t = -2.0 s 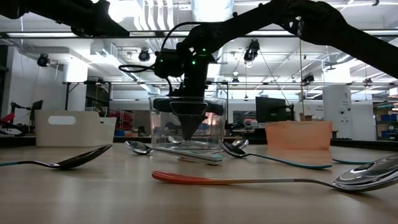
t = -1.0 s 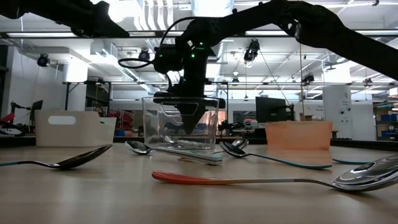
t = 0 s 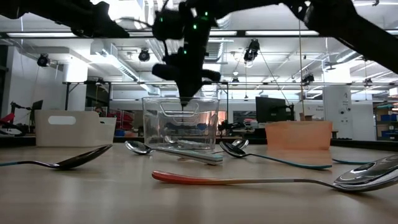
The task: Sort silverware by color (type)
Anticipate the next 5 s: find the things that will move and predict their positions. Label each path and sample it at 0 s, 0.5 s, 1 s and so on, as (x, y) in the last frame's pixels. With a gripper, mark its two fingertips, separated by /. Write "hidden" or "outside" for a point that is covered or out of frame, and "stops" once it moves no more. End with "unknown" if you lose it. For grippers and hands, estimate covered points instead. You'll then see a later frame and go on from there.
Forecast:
robot's left gripper: (127, 36)/(128, 36) (127, 36)/(128, 36) (126, 36)/(128, 36) (127, 36)/(128, 36) (127, 36)/(128, 36) (126, 39)/(128, 38) (128, 38)/(129, 37) (128, 38)/(129, 37) (128, 38)/(130, 37) (134, 31)/(134, 29) (139, 42)/(140, 39)
robot's right gripper: (184, 105)/(184, 105) (163, 93)/(163, 93) (151, 91)/(152, 91) (151, 108)/(151, 108) (149, 98)/(149, 98) (145, 101)/(145, 101) (144, 102)/(144, 102) (149, 96)/(149, 96) (154, 104)/(154, 104) (155, 105)/(155, 105) (157, 107)/(157, 107)

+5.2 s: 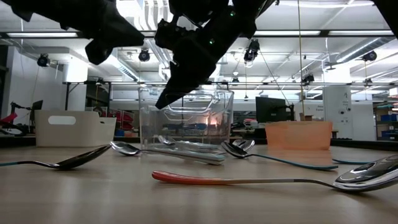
clear plastic bin: (186, 123) (186, 123) (185, 123) (183, 124) (178, 125) stops
gray-handled spoon: (188, 145) (188, 145) (187, 145) (185, 145) (180, 143) stops
blue-handled spoon: (276, 159) (279, 159) (282, 160) stops
robot's left gripper: (143, 42)/(143, 39) (136, 61)/(136, 59) (129, 51)/(129, 49) (126, 42)/(126, 40) (126, 42)/(126, 40) (105, 61)/(105, 58) (29, 90)/(32, 89) (3, 104)/(10, 104) outside outside outside
robot's right gripper: (158, 108)/(158, 108) (159, 102)/(159, 102) (175, 47)/(175, 47) (161, 106)/(161, 106) (149, 96)/(149, 96) (167, 67)/(167, 67) (206, 59)/(206, 59) (216, 56)/(216, 56) (218, 65)/(218, 65) (218, 68)/(218, 68) (218, 68)/(218, 68)

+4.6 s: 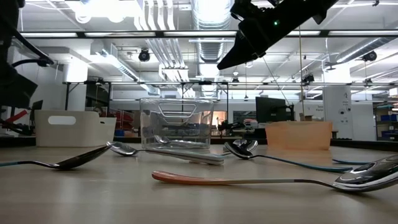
red-handled spoon: hidden (9, 150) (54, 65) (110, 14) (156, 15) (186, 17) (199, 13) (200, 10) (203, 9) hidden hidden
robot's left gripper: outside outside (67, 67)/(67, 67) outside outside outside outside outside outside outside outside
robot's right gripper: (218, 68)/(218, 68) (218, 68)/(218, 68) (211, 58)/(211, 58) outside outside outside outside outside outside outside outside

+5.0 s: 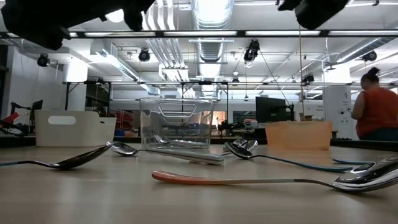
red-handled spoon: hidden hidden hidden hidden hidden hidden (178, 27) (179, 27) (180, 26) (178, 29) (187, 23)
robot's left gripper: outside outside outside outside outside (160, 34)/(160, 33) (163, 30)/(163, 30) (176, 21)/(176, 20) (175, 21)/(175, 20) (172, 10)/(171, 7) outside
robot's right gripper: outside outside outside outside outside (199, 8)/(204, 12) (204, 25)/(205, 31) (195, 43)/(196, 46) (195, 46)/(195, 46) (191, 50)/(191, 50) (191, 45)/(191, 45)

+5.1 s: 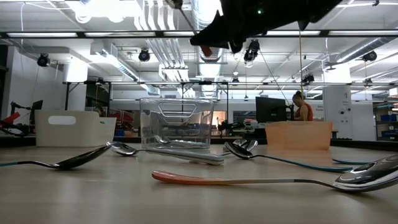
red-handled spoon: (188, 22) (202, 8) (207, 11) (207, 12) (207, 12) (192, 14) (176, 15) (153, 24) (115, 51) (98, 86) (94, 102)
robot's left gripper: outside outside outside outside (197, 2)/outside (200, 1)/(201, 1) (194, 2)/(194, 2) (147, 22)/(147, 22) (115, 52)/(115, 52) (90, 83)/(90, 83) (90, 103)/(90, 103)
robot's right gripper: (190, 41)/(190, 41) (196, 17)/(196, 17) (201, 24)/(201, 24) (201, 25)/(201, 25) (201, 25)/(201, 25) (201, 26)/(201, 26) (200, 29)/(206, 31) (211, 34)/(218, 35) (230, 60)/(234, 59) (234, 71)/(238, 69) (236, 73)/(240, 71)

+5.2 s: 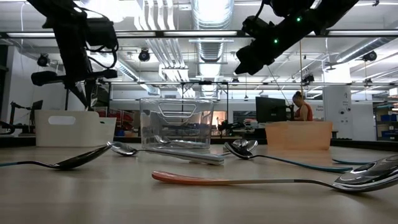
robot's left gripper: (88, 108)/(88, 108) (89, 109)/(89, 109) (91, 117)/(91, 117) (87, 122)/(87, 122) (86, 124)/(86, 124) (84, 125)/(89, 124) (110, 95)/(113, 94) (102, 94)/(105, 94) (86, 119)/(88, 120) (83, 130)/(85, 131) (86, 133)/(88, 134)
robot's right gripper: (236, 73)/(240, 71) (235, 73)/(239, 71) (235, 73)/(239, 70) (235, 72)/(239, 70) (235, 73)/(239, 70) (236, 73)/(239, 71) (235, 73)/(239, 71) (239, 82)/(243, 81) (240, 83)/(245, 83) (242, 86)/(247, 85) (242, 86)/(247, 85)

